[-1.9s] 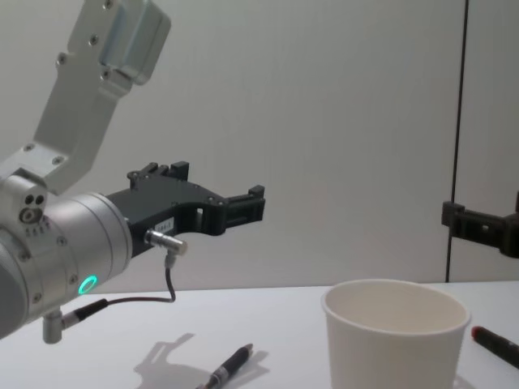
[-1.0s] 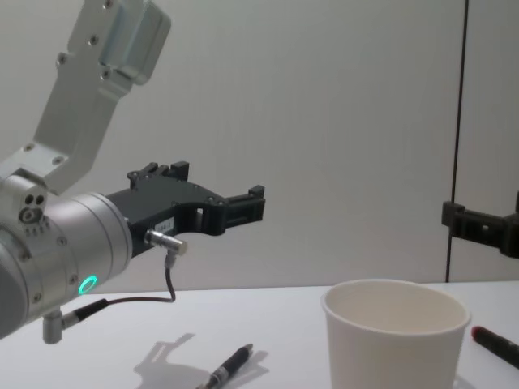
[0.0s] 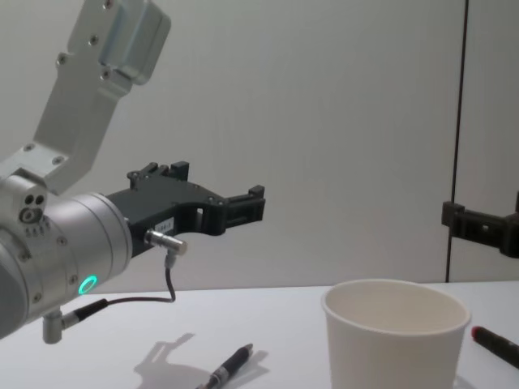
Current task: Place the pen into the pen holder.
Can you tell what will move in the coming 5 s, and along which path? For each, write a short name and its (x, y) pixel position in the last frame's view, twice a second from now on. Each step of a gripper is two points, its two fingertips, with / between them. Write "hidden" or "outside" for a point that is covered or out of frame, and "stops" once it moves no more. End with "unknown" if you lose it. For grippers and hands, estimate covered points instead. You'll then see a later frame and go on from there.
right gripper: (447, 213)/(517, 202) (442, 212)/(510, 200) (437, 212)/(501, 199) (433, 208)/(493, 193) (428, 204)/(484, 186) (425, 203)/(482, 184) (435, 228)/(494, 214) (460, 283)/(505, 265) (486, 338)/(517, 316) (475, 352)/(517, 327) (461, 356)/(517, 330)

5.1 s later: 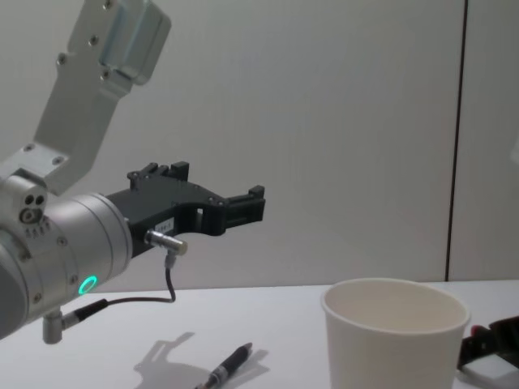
black marker with red ends: (504, 349) (504, 349) (504, 349) (504, 349) (504, 349) (504, 349) (504, 349) (504, 350) (504, 353) (504, 353) (491, 321)
right gripper: (461, 357)/(517, 331) (465, 357)/(517, 334) (465, 357)/(517, 335) (468, 356)/(517, 336) (470, 356)/(517, 337) (472, 355)/(517, 338) (476, 354)/(515, 339) (481, 353)/(512, 341) (490, 352)/(507, 343) (491, 352)/(506, 344) (465, 308)/(478, 300)

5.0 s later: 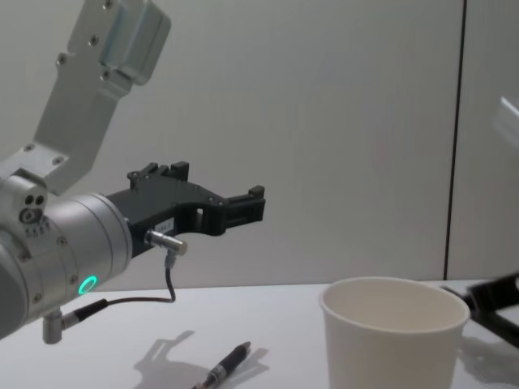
black marker with red ends: (491, 321) (459, 246) (435, 148) (419, 121) (388, 140) (359, 135) (348, 152) (342, 188) (343, 225) (344, 288) (372, 313)
right gripper: (465, 308)/(478, 300) (416, 224)/(431, 216) (392, 122)/(407, 116) (378, 91)/(392, 86) (339, 107)/(354, 100) (301, 96)/(317, 88) (287, 109)/(303, 101) (286, 143)/(306, 135) (289, 180)/(311, 172) (282, 198)/(318, 185) (277, 203)/(338, 182)

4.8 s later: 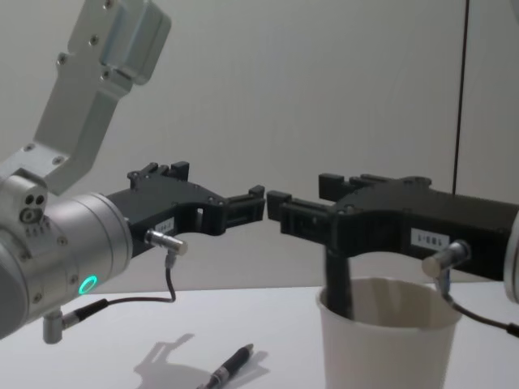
black marker with red ends: (341, 312) (419, 314) (393, 313) (390, 313) (404, 314) (400, 314) (405, 314) stops
left gripper: (182, 169)/(259, 194) (182, 169)/(259, 194) (182, 169)/(259, 194) (182, 170)/(258, 194) (177, 190)/(252, 216) (166, 241)/(242, 270) (165, 284)/(242, 315) (170, 314)/(248, 348) (177, 342)/(253, 379) (179, 355)/(254, 387) (177, 364)/(251, 387)
right gripper: (273, 205)/(325, 186) (283, 199)/(358, 174) (399, 167)/(459, 148) (468, 148)/(517, 133) outside outside outside outside outside outside outside

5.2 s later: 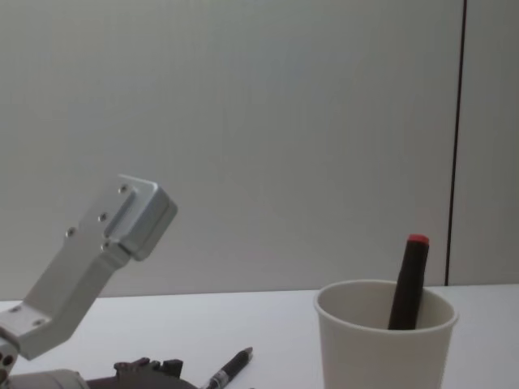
left gripper: (175, 368)/(250, 387) (175, 370)/(248, 387) (176, 371)/(246, 387) (178, 371)/(244, 387) (181, 371)/(241, 387) (184, 372)/(238, 387) (187, 373)/(234, 387) (190, 373)/(230, 387) (193, 375)/(226, 386) (196, 376)/(220, 387) (197, 377)/(217, 387)

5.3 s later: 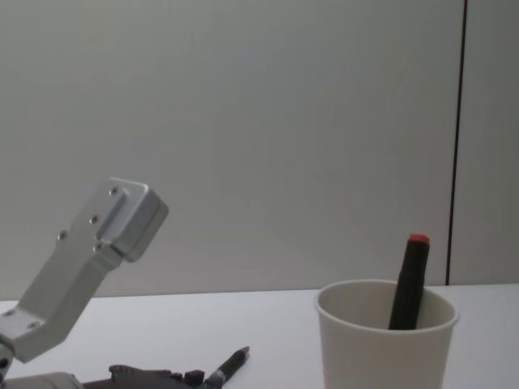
black ballpoint pen: (216, 378) (214, 378) (210, 369) (200, 323) (204, 264) (224, 156) (239, 70) (242, 42) (243, 31) stops
left gripper: (198, 377)/(216, 387) (196, 376)/(214, 385) (192, 366)/(210, 374) (187, 317)/(205, 323) (195, 254)/(213, 259) (215, 145)/(233, 149) (230, 58)/(249, 61) (233, 30)/(253, 32) (234, 19)/(254, 21) stops
right gripper: outside outside outside outside outside outside outside outside (474, 0)/(495, 7) (440, 0)/(464, 4) (398, 0)/(425, 1)

